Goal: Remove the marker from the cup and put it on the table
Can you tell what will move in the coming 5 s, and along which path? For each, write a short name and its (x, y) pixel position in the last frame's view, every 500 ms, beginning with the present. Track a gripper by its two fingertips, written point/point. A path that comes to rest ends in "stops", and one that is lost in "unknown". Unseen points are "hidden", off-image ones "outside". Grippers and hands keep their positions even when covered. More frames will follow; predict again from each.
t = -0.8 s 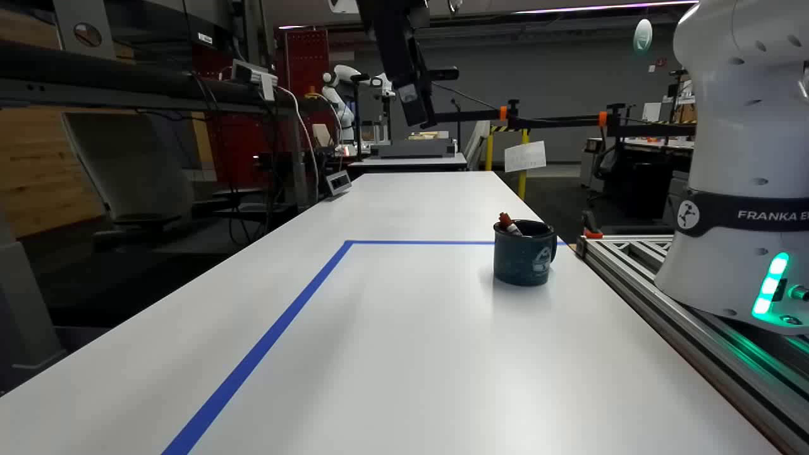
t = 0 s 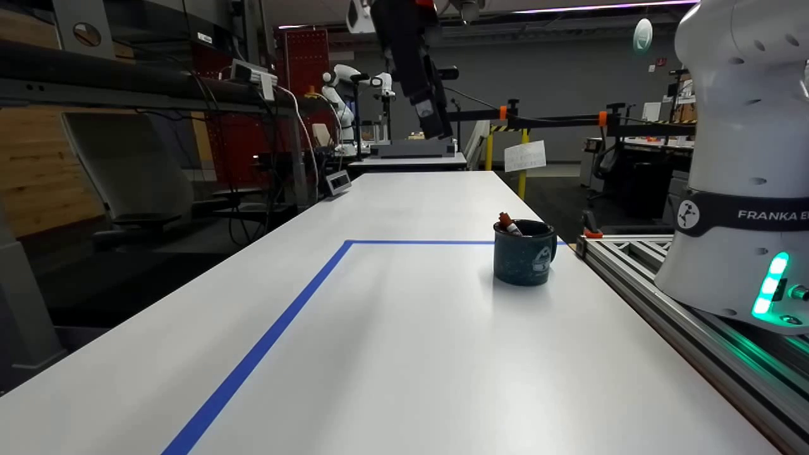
red and white marker: (521, 240) (521, 240) (521, 240) (521, 240) (521, 240) (521, 240) (523, 239) (523, 239) (526, 216) (521, 190) (502, 207)
gripper: (447, 139)/(438, 140) (522, 175)/(508, 178) (523, 175)/(499, 176) (526, 191)/(503, 194) (525, 211)/(511, 215) (519, 219)/(512, 221) (513, 218)/(505, 221) (510, 219)/(505, 220) (515, 196)/(510, 196) (518, 171)/(513, 168) (492, 171)/(486, 167)

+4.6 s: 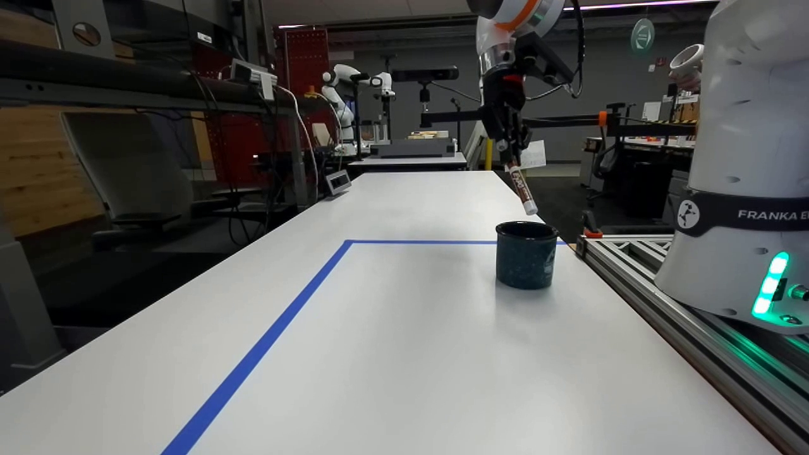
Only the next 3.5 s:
red and white marker: (520, 185) (497, 213) (475, 240) (459, 262) (454, 270) stops
gripper: (515, 168)/(509, 165) (485, 176)/(478, 172) (461, 212)/(454, 211) (453, 242)/(446, 243) (437, 253)/(432, 255) (429, 265)/(421, 270) (427, 244)/(406, 258) (412, 202)/(396, 215)

